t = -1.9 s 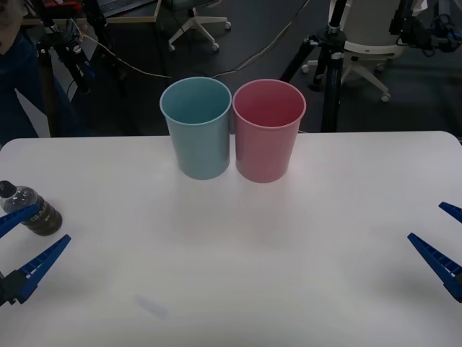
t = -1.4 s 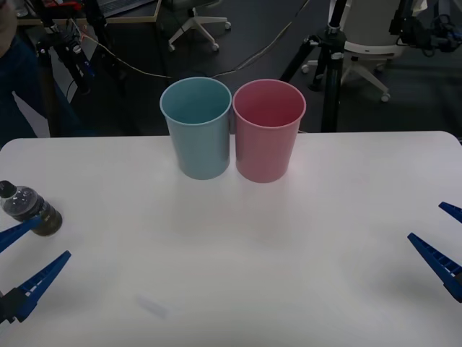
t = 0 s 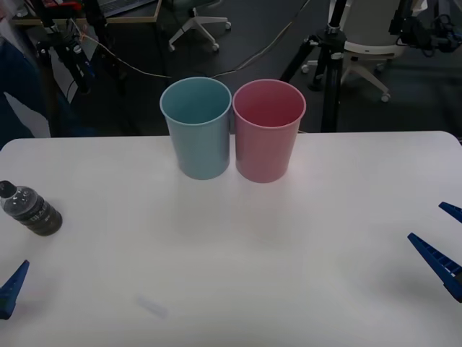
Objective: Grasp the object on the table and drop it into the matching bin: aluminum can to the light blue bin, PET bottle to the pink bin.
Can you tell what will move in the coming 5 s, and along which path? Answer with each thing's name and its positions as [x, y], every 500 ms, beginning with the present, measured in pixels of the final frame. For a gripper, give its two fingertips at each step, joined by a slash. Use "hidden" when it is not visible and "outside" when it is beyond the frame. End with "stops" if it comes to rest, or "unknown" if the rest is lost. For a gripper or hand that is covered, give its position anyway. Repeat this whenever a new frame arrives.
PET bottle with black cap: [31, 210] [31, 210] [31, 210] [31, 210] [31, 210] [31, 210] [31, 208] [30, 208] [35, 217] [58, 221] [92, 203]
robot's left gripper: [24, 263]/outside [43, 240]/[0, 233] [41, 226]/outside [44, 214]/[4, 208] [46, 203]/[5, 200] [54, 195]/[14, 193] [46, 192]/[25, 192] [42, 192]/[31, 192] [41, 204]/[30, 203] [71, 216]/[60, 213] [103, 213]/[92, 204]

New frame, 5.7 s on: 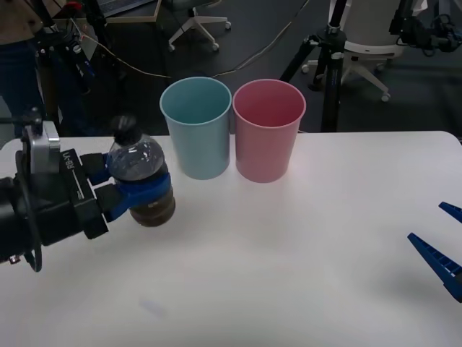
PET bottle with black cap: [142, 176] [183, 117] [223, 58] [249, 42] [263, 49] [271, 52] [279, 54] [283, 69] [270, 121] [260, 137] hidden
robot's left gripper: [167, 169]/[159, 156] [204, 101]/[196, 91] [247, 49]/[238, 41] [270, 35]/[260, 28] [283, 41]/[273, 34] [290, 39]/[279, 32] [302, 47]/[291, 41] [304, 48]/[290, 41] [317, 48]/[277, 27] [317, 47]/[276, 26] [301, 46]/[263, 23]

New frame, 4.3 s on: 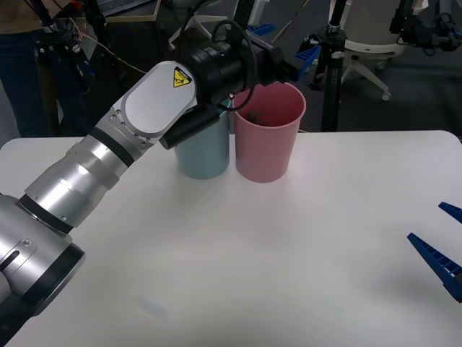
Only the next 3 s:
robot's left gripper: [317, 47]/[276, 26] [308, 45]/[269, 24] [271, 46]/[238, 20] [220, 52]/[191, 25] [171, 80]/[146, 48] [145, 128]/[120, 92] [111, 178]/[84, 140]

